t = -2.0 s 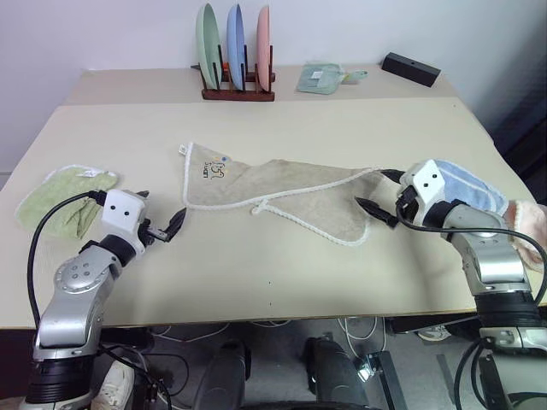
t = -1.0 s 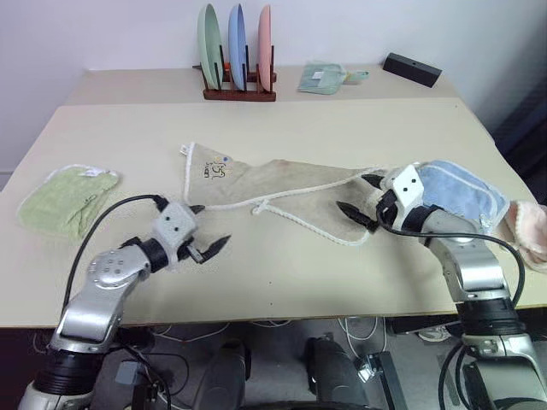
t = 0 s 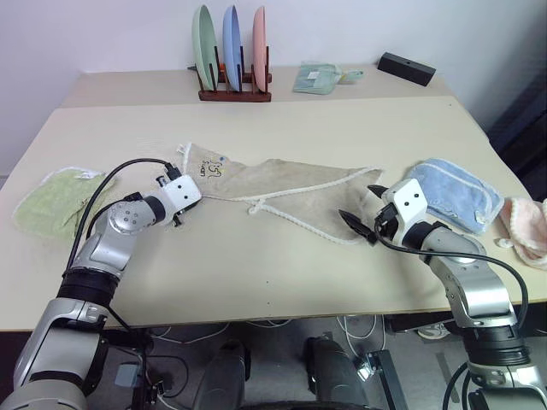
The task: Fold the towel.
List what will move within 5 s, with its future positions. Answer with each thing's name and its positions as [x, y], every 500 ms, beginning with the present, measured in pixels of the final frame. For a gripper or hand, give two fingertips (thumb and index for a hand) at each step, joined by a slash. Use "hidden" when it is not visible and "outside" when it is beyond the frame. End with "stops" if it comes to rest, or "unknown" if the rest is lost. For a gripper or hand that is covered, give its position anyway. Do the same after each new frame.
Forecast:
beige towel with white trim: [285, 188] [279, 190] [272, 193] [273, 191] [236, 78] [257, 166] [267, 209] [269, 206] stops
left gripper: [191, 188]/[202, 198] [190, 194]/[193, 198] [182, 197]/[185, 200] [177, 192]/[180, 195] [124, 63]/[127, 67] [140, 176]/[144, 181] [149, 225]/[154, 230] [168, 190]/[173, 194] [164, 189]/[171, 197] [216, 198]/[226, 218] [268, 207]/[280, 238]
right gripper: [367, 186]/[338, 210] [363, 180]/[345, 197] [358, 172]/[353, 181] [363, 162]/[359, 167] [394, 44]/[392, 49] [389, 179]/[386, 185] [396, 219]/[393, 226] [377, 185]/[374, 191] [369, 177]/[367, 189] [360, 191]/[359, 202] [351, 206]/[352, 214]

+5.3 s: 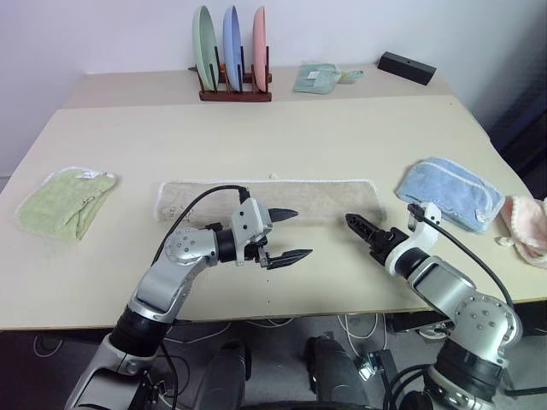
beige towel with white trim: [270, 202] [285, 205] [290, 208] [282, 211] [279, 212] [279, 212] [279, 212] [279, 212] [279, 212] [217, 200] [230, 203]
left gripper: [299, 213]/[313, 250] [294, 216]/[309, 253] [281, 214]/[297, 247] [271, 213]/[291, 244] [249, 216]/[271, 242] [225, 224]/[249, 241] [203, 236]/[230, 238] [217, 213]/[227, 214] [224, 206]/[227, 210] [160, 175]/[164, 179] [237, 207]/[240, 210]
right gripper: [346, 214]/[348, 222] [383, 210]/[382, 216] [358, 211]/[357, 216] [318, 214]/[313, 220] [319, 204]/[315, 210] [324, 179]/[318, 189] [317, 156]/[302, 178] [302, 169]/[288, 195] [295, 199]/[283, 224] [294, 208]/[283, 234] [295, 209]/[284, 235]

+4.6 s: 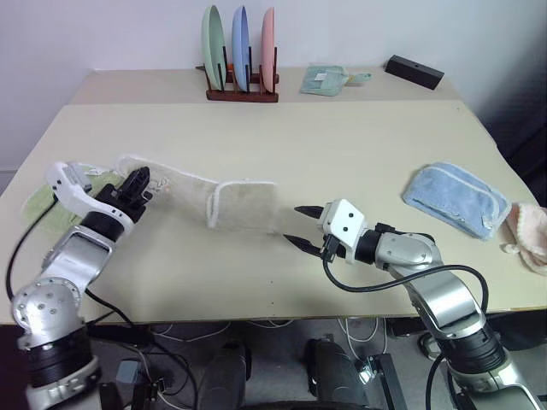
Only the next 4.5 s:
beige towel with white trim: [202, 196] [238, 205] [239, 205] [240, 206] [241, 209] [240, 209] [240, 208] [239, 200] [424, 161] [466, 179]
left gripper: [144, 167]/[149, 171] [261, 217]/[263, 220] [241, 198]/[267, 220] [229, 192]/[240, 202] [223, 202]/[227, 204] [203, 191]/[207, 194] [207, 204]/[212, 208] [207, 208]/[212, 213] [241, 200]/[245, 205] [258, 203]/[263, 209]
right gripper: [294, 208]/[283, 235] [295, 209]/[284, 235] [298, 214]/[286, 237] [268, 203]/[262, 215] [253, 208]/[250, 213] [284, 189]/[273, 202] [259, 213]/[264, 220] [255, 196]/[258, 202] [437, 157]/[436, 164] [477, 190]/[475, 198]
human hand: outside [521, 129]/[512, 127] [515, 128]/[508, 126] [514, 129]/[506, 127] [517, 132]/[507, 130] [515, 127]/[508, 125] [514, 123]/[507, 121] [509, 124]/[502, 121] [515, 122]/[508, 120] [509, 123]/[503, 120]

